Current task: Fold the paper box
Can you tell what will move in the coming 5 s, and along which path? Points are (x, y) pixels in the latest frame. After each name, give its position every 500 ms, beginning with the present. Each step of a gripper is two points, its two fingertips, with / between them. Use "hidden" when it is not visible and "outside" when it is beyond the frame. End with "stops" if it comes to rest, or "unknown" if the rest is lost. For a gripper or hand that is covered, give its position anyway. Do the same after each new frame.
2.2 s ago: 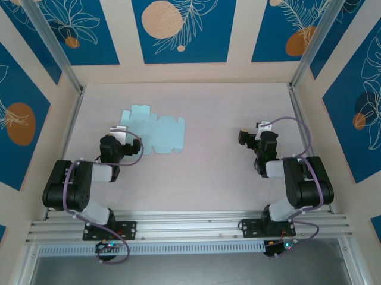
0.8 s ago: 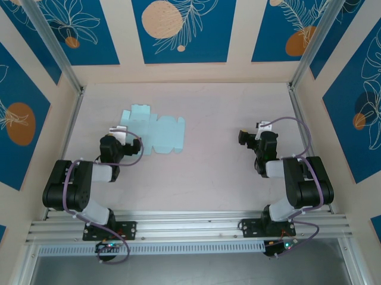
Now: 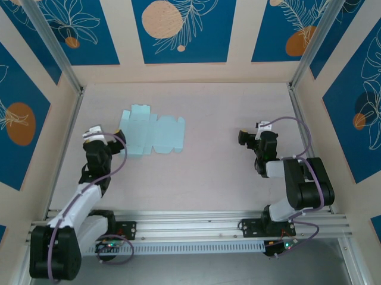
light blue paper box blank: (149, 132) (149, 132) (149, 132) (149, 132) (160, 133) (175, 133) (193, 131) (199, 134) (200, 139) (198, 142) (194, 141)
robot's left gripper: (95, 138)/(116, 131) (95, 151)/(111, 137) (102, 161)/(118, 146) (116, 165)/(128, 150) (123, 154)/(127, 150) (140, 129)/(140, 129) (168, 111)/(168, 111) (177, 112)/(177, 112) (180, 114)/(180, 114) (176, 115)/(177, 115) (173, 113)/(173, 113)
robot's right gripper: (244, 131)/(264, 132) (251, 122)/(272, 125) (252, 124)/(273, 129) (249, 124)/(270, 129) (245, 121)/(267, 125) (242, 117)/(263, 121) (230, 122)/(248, 126) (224, 115)/(242, 113) (215, 108)/(231, 100) (203, 120)/(214, 111) (205, 125)/(212, 118)

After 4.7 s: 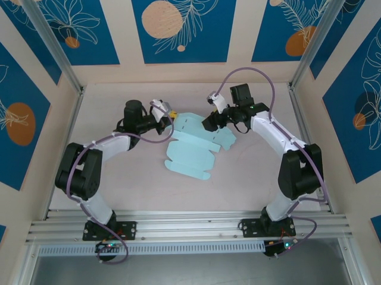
light blue paper box blank: (197, 143) (192, 140) (187, 138) (183, 142) (182, 144) (184, 143) (182, 145) (188, 142) (196, 138) (202, 134) (202, 134)
robot's left gripper: (176, 115)/(176, 115) (173, 113)/(173, 113) (164, 108)/(175, 125) (167, 96)/(174, 111) (169, 110)/(173, 120) (171, 114)/(172, 116) (172, 114)/(174, 121) (174, 118)/(174, 118) (184, 120)/(184, 120) (186, 116)/(186, 116) (186, 115)/(186, 115)
robot's right gripper: (203, 123)/(212, 115) (206, 122)/(211, 118) (205, 120)/(206, 119) (192, 121)/(192, 120) (190, 121)/(191, 120) (192, 121)/(192, 120) (192, 124)/(193, 123) (193, 124)/(196, 119) (207, 109)/(221, 104) (214, 110)/(227, 114) (209, 107)/(221, 111)

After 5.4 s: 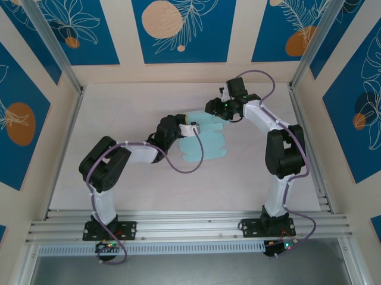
robot's left gripper: (186, 116)/(186, 116) (185, 118)/(185, 118) (180, 115)/(180, 115) (177, 114)/(177, 114) (177, 114)/(177, 114) (177, 114)/(177, 114) (180, 115)/(180, 115) (181, 113)/(181, 113) (183, 117)/(183, 117) stops
robot's right gripper: (206, 111)/(214, 114) (210, 115)/(217, 119) (221, 120)/(227, 124) (215, 122)/(221, 127) (214, 123)/(222, 127) (213, 123)/(219, 127) (205, 123)/(210, 126) (203, 123)/(206, 125) (207, 124)/(211, 126) (228, 110)/(233, 113) (225, 108)/(228, 111)

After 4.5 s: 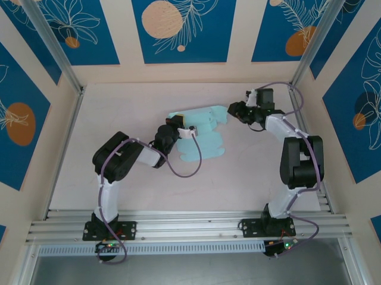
light blue paper box blank: (199, 131) (198, 132) (198, 132) (199, 132) (199, 131) (200, 130) (200, 129) (198, 128) (194, 134) (190, 143) (189, 145)
robot's left gripper: (183, 116)/(183, 116) (184, 116)/(184, 116) (183, 116)/(183, 116) (184, 116)/(184, 116) (184, 116)/(184, 116) (184, 117)/(184, 117) (186, 115)/(186, 115) (187, 113)/(187, 113) (175, 99)/(185, 110) (149, 106)/(161, 107) (161, 126)/(169, 126)
robot's right gripper: (228, 110)/(232, 113) (225, 108)/(228, 111) (217, 116)/(221, 118) (214, 119)/(217, 120) (209, 120)/(213, 121) (206, 118)/(212, 118) (207, 114)/(213, 114) (211, 113)/(214, 112) (206, 119)/(207, 119) (203, 126)/(204, 126) (203, 127)/(204, 127)

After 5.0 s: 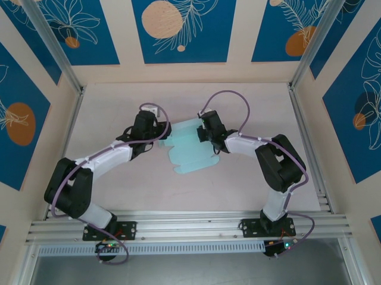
light blue paper box blank: (189, 145) (190, 146) (189, 147) (188, 147) (187, 146) (187, 145) (187, 144) (186, 145) (185, 145) (180, 147) (173, 151)
robot's left gripper: (161, 126)/(169, 126) (164, 129)/(172, 128) (170, 128)/(176, 127) (156, 127)/(166, 126) (138, 135)/(145, 133) (153, 134)/(158, 133) (161, 134)/(165, 133) (166, 132)/(171, 133) (166, 133)/(171, 135) (165, 130)/(167, 131) (158, 133)/(160, 133)
robot's right gripper: (203, 127)/(204, 127) (203, 130)/(204, 130) (204, 130)/(205, 130) (203, 131)/(204, 130) (203, 131)/(204, 131) (201, 130)/(202, 129) (201, 129)/(202, 128) (201, 129)/(202, 129) (199, 129)/(200, 129) (198, 133)/(199, 133) (194, 139)/(195, 139)

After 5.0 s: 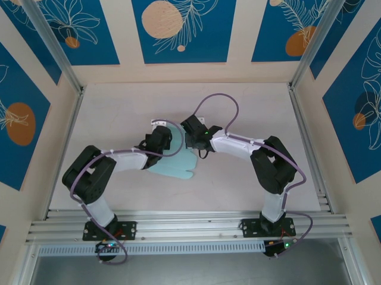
light blue paper box blank: (173, 151) (172, 153) (170, 157) (169, 161) (169, 161) (168, 161) (170, 160) (170, 159) stops
robot's left gripper: (158, 133)/(160, 133) (152, 132)/(154, 131) (155, 140)/(158, 140) (151, 144)/(157, 144) (150, 150)/(155, 150) (151, 150)/(152, 150) (152, 149)/(153, 149) (151, 148)/(152, 148) stops
robot's right gripper: (194, 139)/(195, 139) (189, 138)/(190, 138) (192, 144)/(193, 144) (189, 147)/(191, 147) (189, 147)/(190, 147) (185, 149)/(190, 148) (188, 150)/(189, 150) (186, 148)/(194, 147) (182, 143)/(196, 141) (180, 138)/(191, 137) (184, 135)/(185, 135)

